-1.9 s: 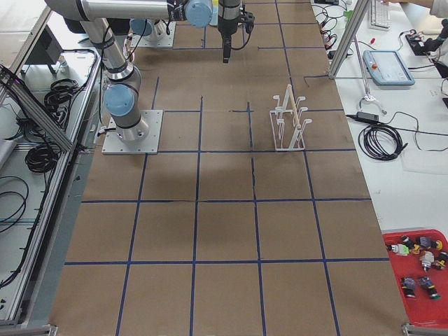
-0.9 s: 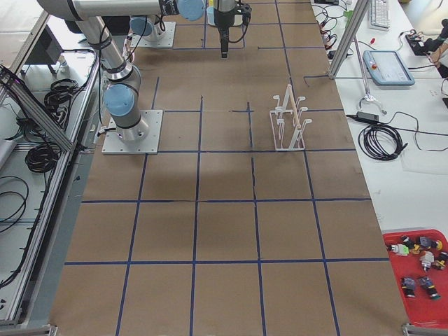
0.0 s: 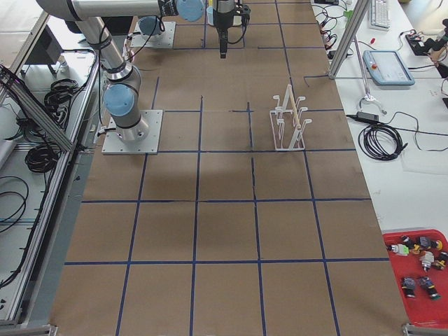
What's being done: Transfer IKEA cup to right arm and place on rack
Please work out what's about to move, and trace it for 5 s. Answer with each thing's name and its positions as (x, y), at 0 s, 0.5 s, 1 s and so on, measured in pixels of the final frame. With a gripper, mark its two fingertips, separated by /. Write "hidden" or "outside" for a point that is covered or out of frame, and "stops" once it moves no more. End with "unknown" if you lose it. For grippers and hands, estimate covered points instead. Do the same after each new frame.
robot's left gripper: outside outside outside/(238, 4) (238, 9)/(239, 17) (238, 14)/(238, 21) (238, 14)/(238, 21) (236, 18)/(236, 20) (235, 10)/(235, 10) outside outside outside
robot's right gripper: (223, 44)/(223, 58) (223, 44)/(224, 58) (224, 45)/(224, 59) (224, 45)/(224, 58) (226, 44)/(226, 58) (237, 40)/(235, 56) (245, 33)/(237, 51) (252, 28)/(242, 47) (255, 20)/(246, 38) stops

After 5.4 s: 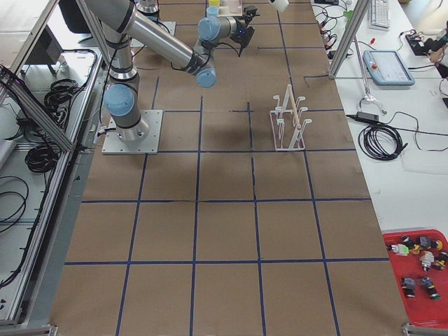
white cup: (279, 1) (274, 12) (269, 22) (266, 28) stops
robot's left gripper: (275, 3)/(275, 3) (268, 16)/(267, 16) (264, 24)/(264, 24) (260, 31)/(260, 31) stops
robot's right gripper: (259, 16)/(250, 34) (259, 17)/(250, 35) (260, 21)/(251, 38) (263, 26)/(253, 42) (268, 27)/(258, 43) (269, 27)/(259, 43) stops

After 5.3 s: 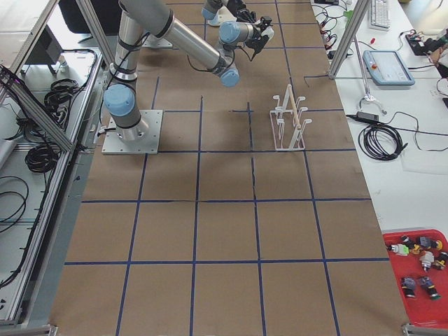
white cup: (265, 31) (265, 31) (265, 31) (270, 35) (275, 40) (281, 45) (290, 53) (299, 60) (307, 69) (312, 78) (312, 85)
robot's left gripper: (259, 31)/(258, 31) (258, 32)/(258, 32) (259, 30)/(258, 31) (263, 25)/(256, 28) (265, 15)/(256, 19) (265, 4)/(259, 8) outside outside/(254, 1) outside outside outside
robot's right gripper: (272, 27)/(262, 42) (272, 29)/(264, 40) (272, 29)/(264, 40) (272, 29)/(264, 40) (275, 29)/(268, 41) (286, 38)/(282, 52) (293, 44)/(293, 58) (302, 57)/(305, 69) (315, 60)/(319, 71) (319, 71)/(322, 82) (318, 79)/(321, 91)

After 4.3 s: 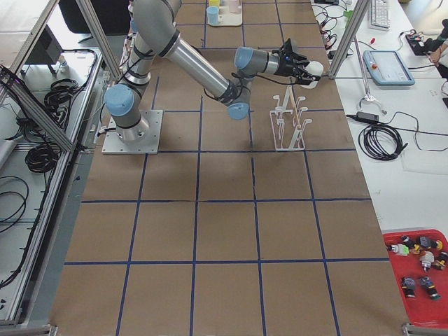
white cup: (312, 74) (313, 82) (311, 87) (308, 93) (304, 100) (301, 106) stops
robot's left gripper: outside outside outside outside outside (216, 1)/(215, 8) (214, 11)/(214, 19) (212, 15)/(212, 22) (212, 14)/(211, 22) (212, 16)/(212, 19) (218, 5)/(218, 6)
robot's right gripper: (318, 67)/(321, 78) (319, 76)/(322, 87) (317, 82)/(319, 93) (313, 85)/(316, 97) (312, 87)/(315, 99) (312, 83)/(315, 98) (314, 63)/(319, 79) (308, 32)/(314, 47) (297, 19)/(300, 40) (287, 11)/(286, 34) (282, 6)/(276, 27)

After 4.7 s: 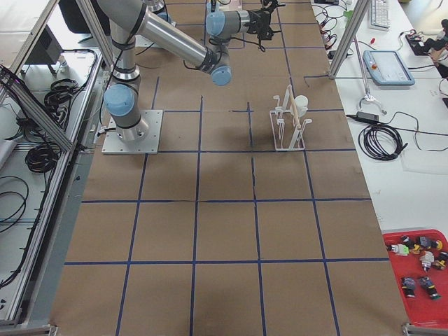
light blue cup: (213, 10) hidden hidden hidden hidden hidden (273, 15) (272, 18) (270, 22) stops
robot's left gripper: (214, 14)/(214, 15) outside outside outside outside (276, 2)/(276, 2) (268, 15)/(268, 16) (266, 21)/(265, 21) (264, 24)/(264, 24) stops
robot's right gripper: (284, 8)/(281, 30) (281, 7)/(274, 27) (280, 9)/(272, 28) (280, 15)/(271, 33) (276, 20)/(265, 37) (273, 22)/(262, 40) (273, 23)/(263, 41) (273, 24)/(263, 42) (273, 26)/(262, 43) (272, 29)/(262, 46) (273, 24)/(263, 42)

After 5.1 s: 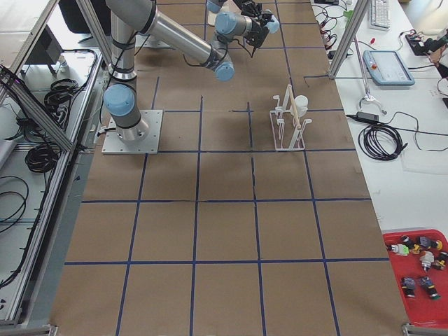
robot's right gripper: (273, 23)/(263, 40) (275, 20)/(265, 37) (274, 19)/(265, 36) (274, 18)/(264, 34) (274, 17)/(264, 34) (276, 17)/(266, 33) (277, 16)/(267, 33) (278, 15)/(268, 32) stops

